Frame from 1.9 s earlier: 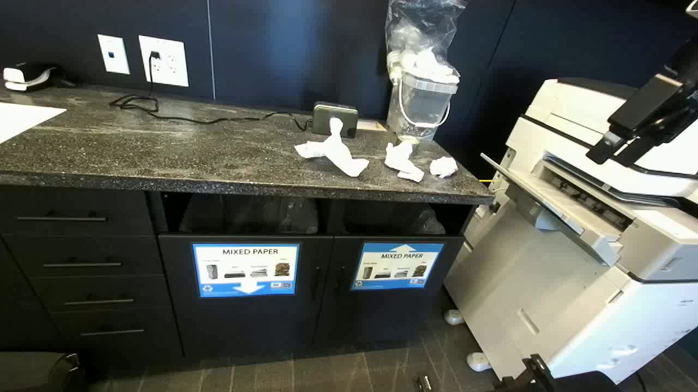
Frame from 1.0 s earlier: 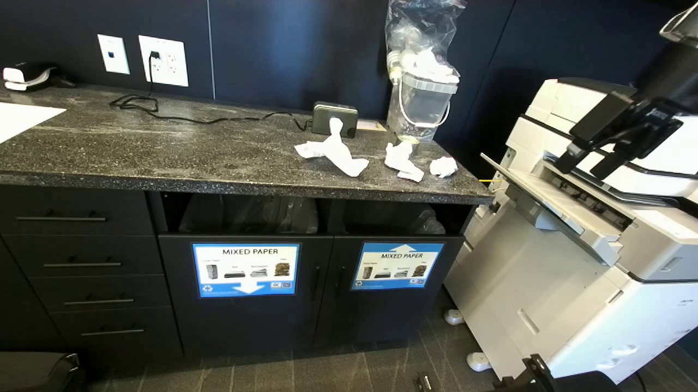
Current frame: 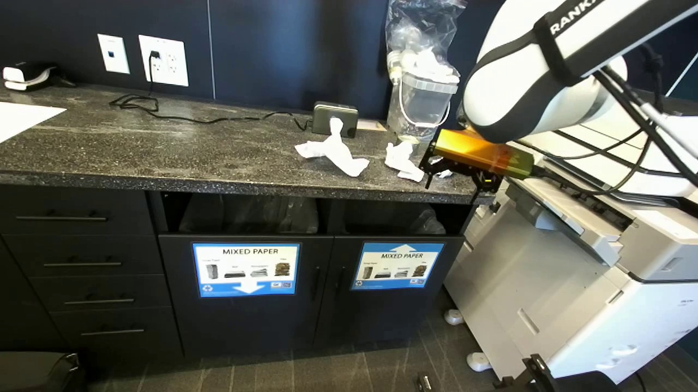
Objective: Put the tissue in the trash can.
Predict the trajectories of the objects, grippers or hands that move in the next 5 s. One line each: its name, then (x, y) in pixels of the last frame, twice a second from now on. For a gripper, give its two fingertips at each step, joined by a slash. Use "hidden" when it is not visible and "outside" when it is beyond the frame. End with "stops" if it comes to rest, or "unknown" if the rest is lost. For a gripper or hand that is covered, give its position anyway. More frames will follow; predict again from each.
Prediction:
gripper: (469, 198)/(429, 186) (441, 182)/(408, 168) (417, 176)/(393, 162) (425, 151)/(404, 137) (419, 160)/(398, 146) (406, 159)/(382, 146) (404, 156)/(379, 146) (407, 151)/(380, 143) (413, 154)/(386, 148) (413, 158)/(389, 153) (407, 156)/(398, 154)

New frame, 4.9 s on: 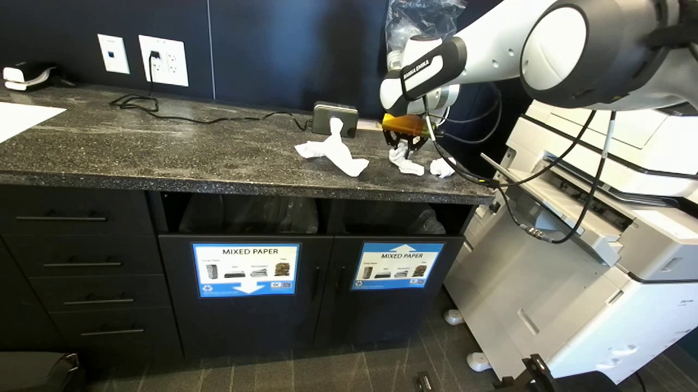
crumpled white tissue: (405, 160) (406, 161) (413, 167) (428, 179) (449, 197) (468, 232) (456, 278) (420, 279) (411, 298) (394, 290) (393, 252)
gripper: (408, 157)/(397, 154) (405, 156)/(401, 156) (411, 162)/(407, 162) (423, 175)/(419, 175) (445, 192)/(441, 191) (467, 224)/(462, 223) (452, 269)/(448, 268) (416, 269)/(412, 268) (408, 290)/(404, 290) (390, 285)/(386, 286) (388, 249)/(385, 250)

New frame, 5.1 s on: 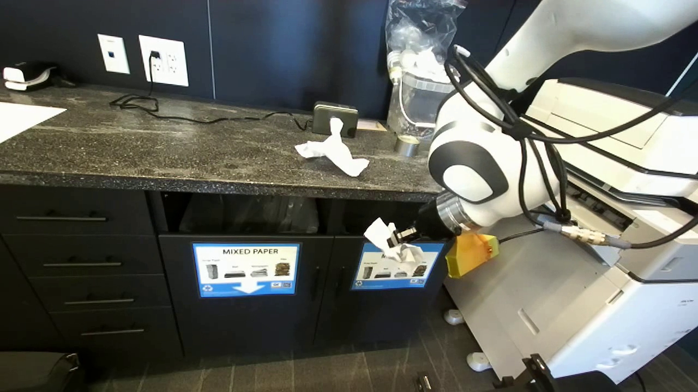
crumpled white tissue: (393, 242) (401, 272) (408, 291) (411, 280) (403, 267) (397, 252) (391, 245) (388, 241) (384, 237) (377, 228) (365, 222)
gripper: (393, 243)/(389, 244) (400, 271)/(397, 272) (406, 295)/(403, 296) (413, 278)/(411, 278) (400, 268)/(397, 267) (397, 251)/(395, 250) (392, 242)/(390, 240) (388, 241)/(386, 239) (386, 237)/(384, 235) (380, 223)/(378, 221) (363, 220)/(362, 218)

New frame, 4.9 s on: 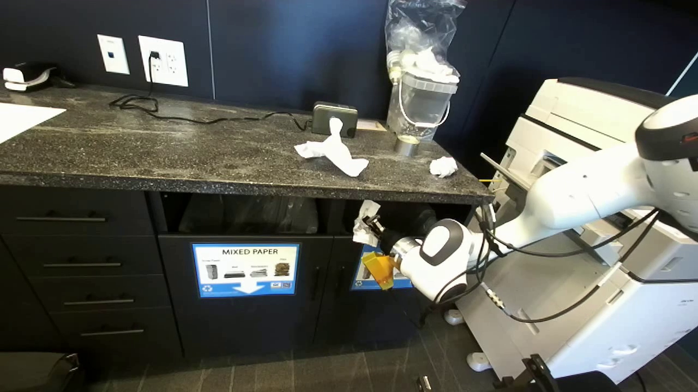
crumpled white tissue: (366, 223) (357, 218) (360, 215) (370, 214) (365, 213) (359, 212) (353, 232) hidden hidden hidden hidden
gripper: (366, 221)/(364, 219) (355, 210)/(353, 208) (365, 205)/(363, 203) (374, 206)/(373, 204) (366, 208)/(364, 207) (358, 207)/(356, 207) (365, 208)/(353, 208) (372, 212)/(354, 214) (376, 212)/(358, 215) (393, 213)/(375, 216) (420, 224)/(400, 226)

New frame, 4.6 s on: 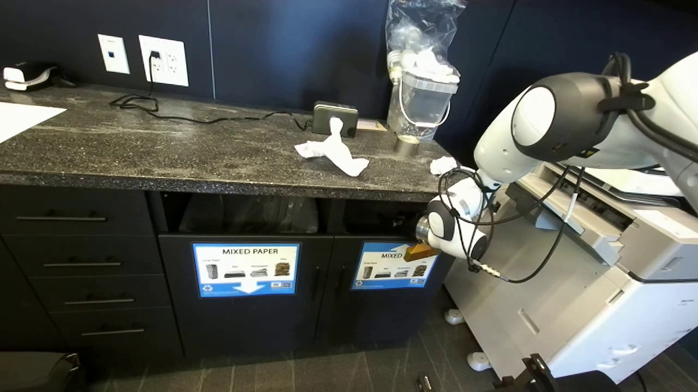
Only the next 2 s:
gripper: (397, 214)/(379, 217) (428, 224)/(408, 226) (457, 217)/(434, 222) (462, 202)/(435, 215) (438, 175)/(406, 189)

